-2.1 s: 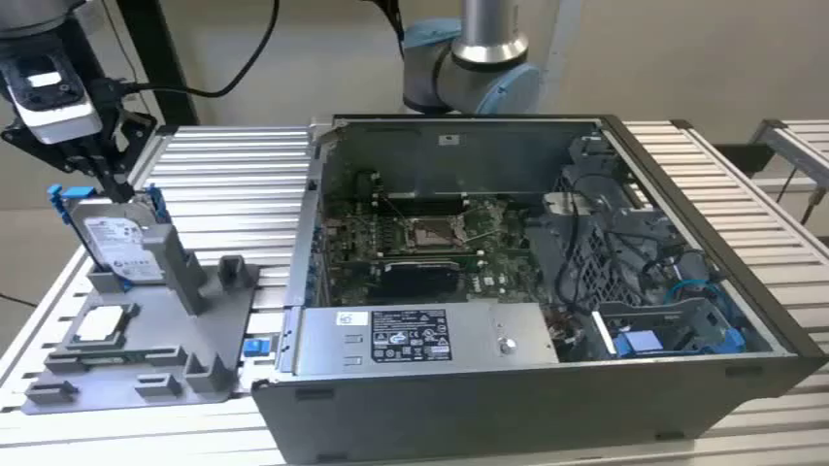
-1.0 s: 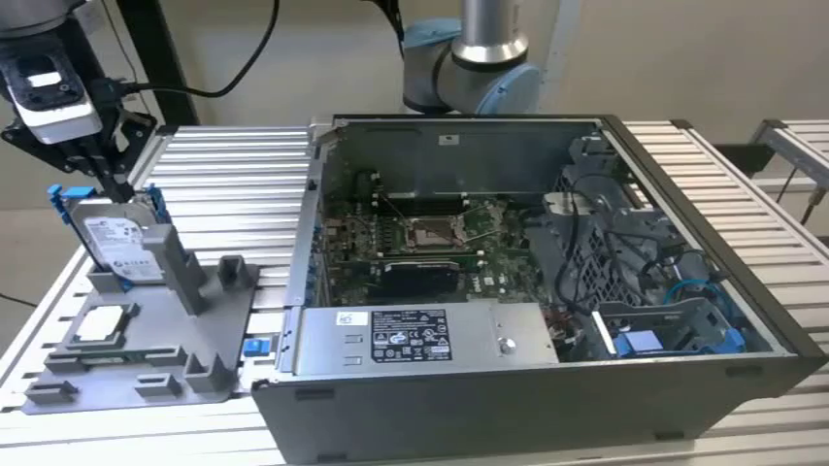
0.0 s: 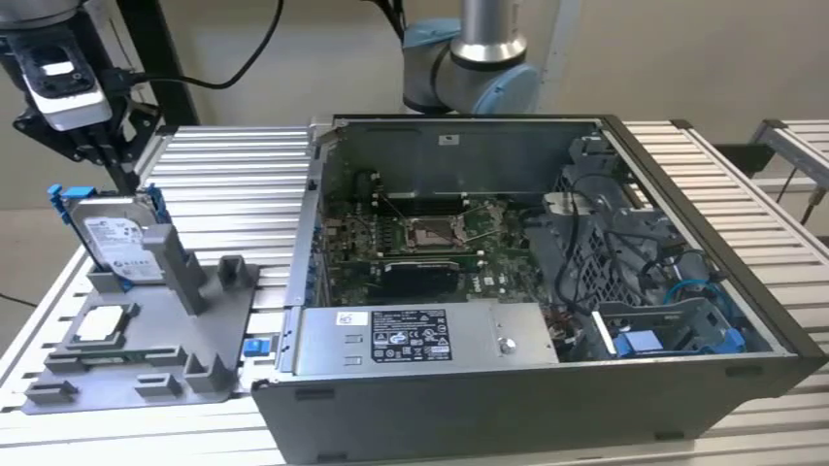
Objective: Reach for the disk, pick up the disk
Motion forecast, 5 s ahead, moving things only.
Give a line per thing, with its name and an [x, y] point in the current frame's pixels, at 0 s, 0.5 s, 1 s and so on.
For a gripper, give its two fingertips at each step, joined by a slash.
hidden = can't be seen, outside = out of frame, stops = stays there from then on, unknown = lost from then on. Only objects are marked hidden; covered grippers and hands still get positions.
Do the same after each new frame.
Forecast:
gripper: [143, 198]/[143, 198] [139, 191]/[139, 191] [127, 190]/[127, 190] [111, 191]/[111, 191] [96, 191]/[96, 191] [87, 192]/[87, 192] [79, 192]/[79, 192] stops

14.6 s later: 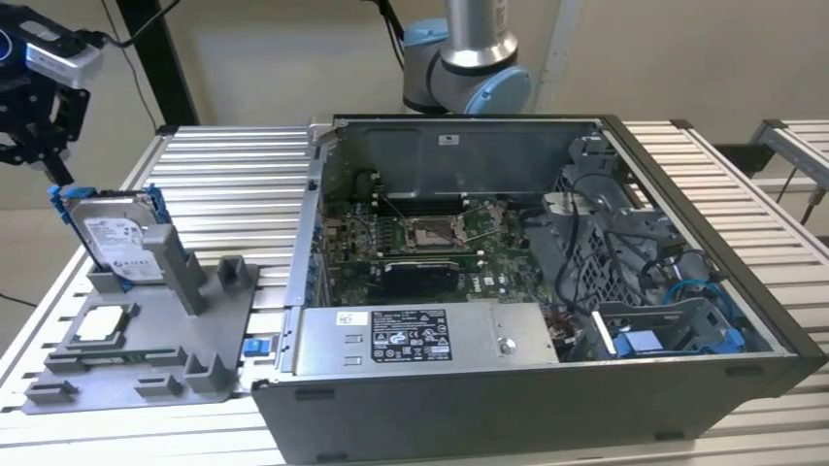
gripper: [72, 193]/[72, 193] [72, 193]/[72, 193] [71, 194]/[71, 194] [71, 194]/[71, 194] [71, 194]/[71, 194] [70, 195]/[70, 195] [70, 195]/[70, 195] [73, 196]/[73, 196] [83, 196]/[83, 196] [88, 185]/[75, 203] [97, 163]/[58, 215]

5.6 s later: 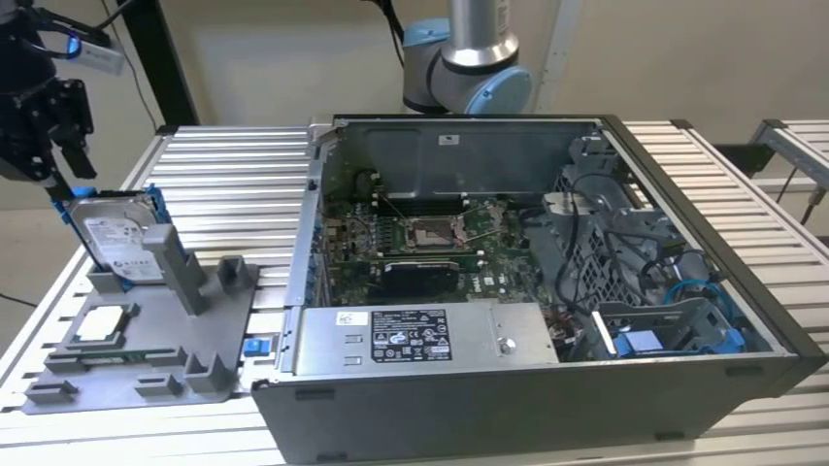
gripper: [98, 166]/[62, 218] [99, 166]/[66, 219] [100, 165]/[70, 218] [101, 168]/[72, 220] [102, 172]/[75, 225] [102, 177]/[77, 230] [103, 184]/[80, 237] [105, 190]/[83, 244] [109, 195]/[88, 248] [113, 200]/[92, 253] [115, 203]/[95, 256]

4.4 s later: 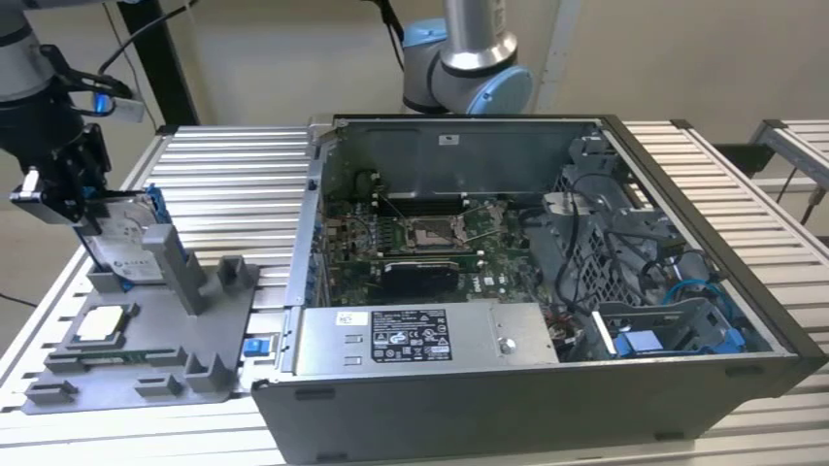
gripper: [112, 199]/[92, 252] [114, 202]/[94, 255] [116, 205]/[96, 258] [117, 207]/[98, 260] [118, 208]/[100, 261] [120, 209]/[101, 262] [120, 210]/[102, 263] [121, 211]/[103, 264] [121, 212]/[103, 265] [117, 244]/[117, 244] [117, 243]/[117, 243]

